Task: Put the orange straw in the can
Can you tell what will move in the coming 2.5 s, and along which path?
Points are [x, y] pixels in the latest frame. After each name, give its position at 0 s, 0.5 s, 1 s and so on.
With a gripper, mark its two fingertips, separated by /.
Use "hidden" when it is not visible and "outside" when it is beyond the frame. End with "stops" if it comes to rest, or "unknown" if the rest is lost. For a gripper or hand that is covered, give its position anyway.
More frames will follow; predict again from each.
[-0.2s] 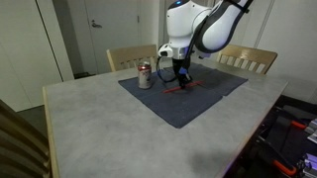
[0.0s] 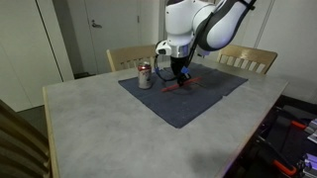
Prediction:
orange straw: [181, 84] [176, 84] [171, 84] [170, 87] [169, 90] [168, 91]
gripper: [179, 84]/[180, 85] [173, 79]/[174, 80] [169, 84]/[170, 85] [166, 85]/[167, 86] [166, 88]/[167, 89] [161, 86]/[168, 92]

